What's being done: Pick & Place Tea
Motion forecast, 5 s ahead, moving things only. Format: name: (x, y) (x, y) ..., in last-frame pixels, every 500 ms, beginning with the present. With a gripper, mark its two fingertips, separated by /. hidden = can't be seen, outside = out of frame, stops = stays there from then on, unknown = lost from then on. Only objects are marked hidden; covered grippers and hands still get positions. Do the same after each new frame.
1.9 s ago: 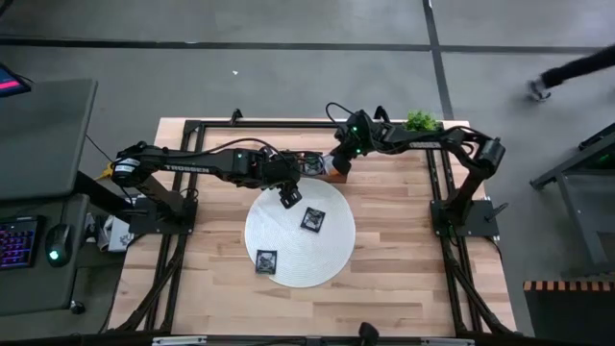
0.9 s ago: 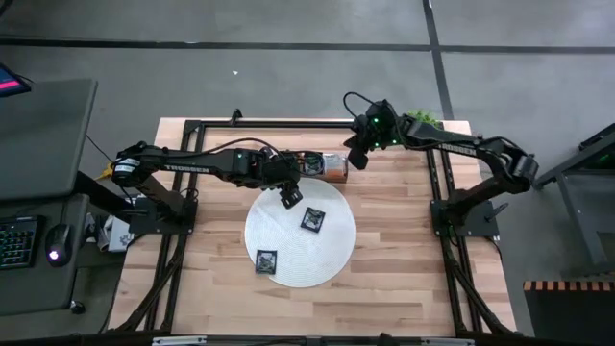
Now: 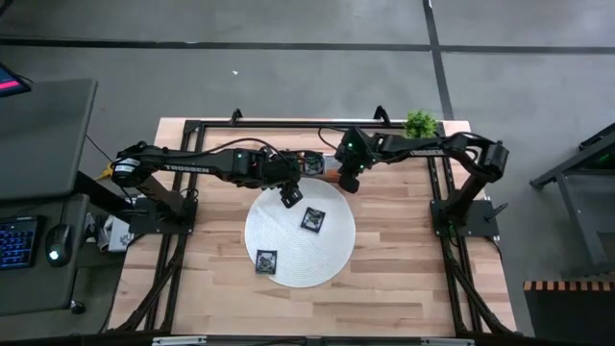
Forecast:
robot's left gripper: (286, 167)/(296, 181) (286, 167)/(296, 181) (286, 167)/(296, 181) (275, 170)/(285, 183) (277, 188)/(287, 198) (298, 212)/(302, 215) (302, 217)/(302, 217) (306, 228)/(306, 228) (308, 225)/(308, 225) (312, 230)/(312, 230) (312, 230)/(312, 230)
robot's right gripper: (338, 173)/(338, 173) (340, 167)/(340, 167) (340, 162)/(340, 162) (331, 180)/(331, 180) (328, 206)/(328, 206) (327, 200)/(327, 200) (328, 196)/(328, 196) (328, 196)/(328, 196) (328, 196)/(328, 196) (328, 199)/(328, 199) (334, 211)/(336, 206)

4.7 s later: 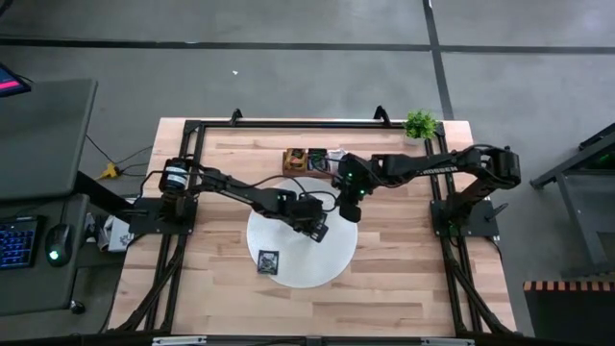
dark tea packet: (315, 220) (315, 220) (315, 220) (316, 220) (317, 221) (318, 222) (318, 222) (318, 221) (318, 217) (319, 206) (319, 188)
robot's left gripper: (312, 230)/(312, 230) (312, 229)/(312, 229) (312, 230)/(312, 230) (312, 230)/(312, 230) (316, 232)/(316, 232) (317, 234)/(317, 234) (317, 235)/(317, 235) (318, 236)/(321, 239) (310, 220)/(320, 229) (280, 190)/(292, 198) (270, 185)/(282, 194)
robot's right gripper: (333, 204)/(333, 203) (331, 210)/(333, 204) (329, 215)/(333, 211) (323, 221)/(327, 217) (323, 224)/(326, 218) (323, 220)/(325, 216) (324, 219)/(324, 219) (324, 218)/(324, 218) (324, 218)/(324, 218) (330, 200)/(330, 200) (331, 157)/(331, 157)

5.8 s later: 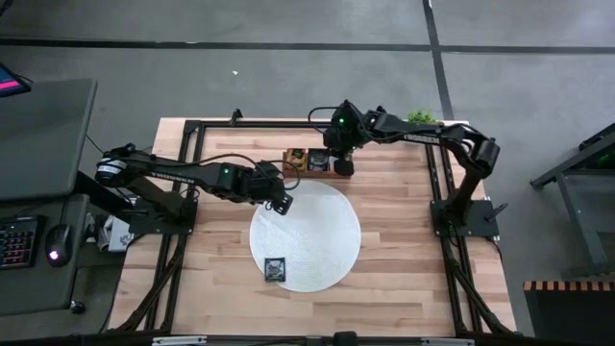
robot's left gripper: (272, 185)/(284, 193) (272, 185)/(284, 193) (271, 186)/(283, 193) (269, 186)/(281, 194) (267, 206)/(278, 216) (248, 224)/(259, 236) (248, 240)/(256, 252) (260, 261)/(268, 270) (262, 263)/(265, 265) stops
robot's right gripper: (324, 155)/(324, 155) (323, 157)/(323, 157) (322, 156)/(322, 154) (323, 154)/(324, 146) (328, 149)/(330, 140) (336, 170)/(336, 167) (349, 213)/(349, 213) (348, 262)/(348, 262) (327, 295)/(327, 295) (312, 281)/(312, 281) (301, 286)/(301, 286)

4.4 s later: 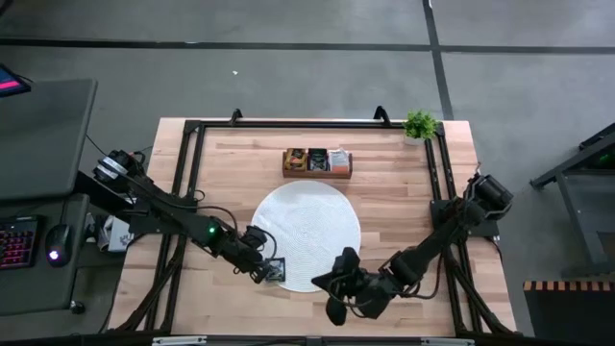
robot's left gripper: (265, 264)/(265, 264) (265, 264)/(265, 264) (252, 273)/(252, 273) (251, 278)/(251, 278) (248, 280)/(248, 280) (248, 279)/(248, 279) (248, 279)/(248, 279) (249, 281)/(249, 281) (250, 282)/(253, 286) (250, 283)/(260, 288) (255, 279)/(264, 280)
robot's right gripper: (313, 282)/(313, 282) (305, 286)/(305, 286) (287, 267)/(287, 267) (276, 262)/(276, 262) (283, 262)/(283, 262) (280, 260)/(280, 260) (280, 263)/(280, 263) stops

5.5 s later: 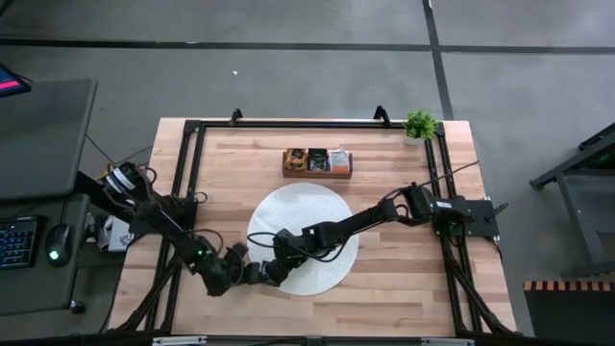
dark tea packet: (271, 273) (271, 273) (271, 273) (271, 273) (280, 269) (288, 265) (299, 258) (298, 233) (282, 219) (262, 217) (268, 219)
robot's left gripper: (259, 280)/(267, 280) (262, 282)/(270, 283) (265, 282)/(265, 282) (265, 281)/(265, 281) (272, 282)/(272, 282) (272, 283)/(272, 283) (290, 266)/(290, 266) (292, 233)/(292, 233) (268, 218)/(268, 218) (248, 215)/(248, 215) (258, 213)/(258, 213)
robot's right gripper: (282, 266)/(282, 266) (281, 265)/(281, 265) (281, 264)/(281, 264) (278, 266)/(278, 266) (280, 265)/(280, 265) (293, 237)/(293, 237) (330, 242)/(331, 242) (362, 244)/(362, 243) (341, 239)/(342, 238) (306, 231)/(306, 230) (298, 243)/(299, 234)

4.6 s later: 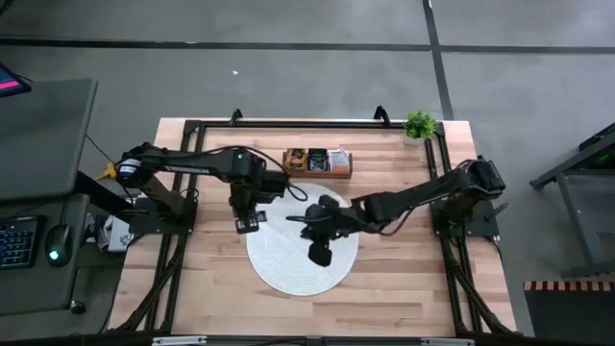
dark tea packet: (258, 217) (271, 219) (272, 234) (274, 232) (275, 230) (276, 229) (277, 229) (278, 224) (279, 224) (279, 223) (283, 215)
robot's left gripper: (244, 214)/(244, 214) (257, 215)/(257, 215) (258, 229)/(258, 229) (262, 227)/(262, 227) (263, 226)/(263, 226) (264, 226)/(264, 226) (264, 226)/(264, 226) (269, 220)/(269, 220) (265, 219)/(265, 219) (264, 219)/(264, 219) (271, 204)/(272, 213)
robot's right gripper: (303, 235)/(303, 232) (296, 243)/(297, 233) (289, 225)/(291, 216) (285, 230)/(286, 220) (287, 233)/(286, 223) (282, 231)/(281, 221) (281, 229)/(281, 220) (281, 229)/(281, 219) (280, 225)/(280, 221) (280, 220)/(280, 219) (289, 212)/(289, 212)

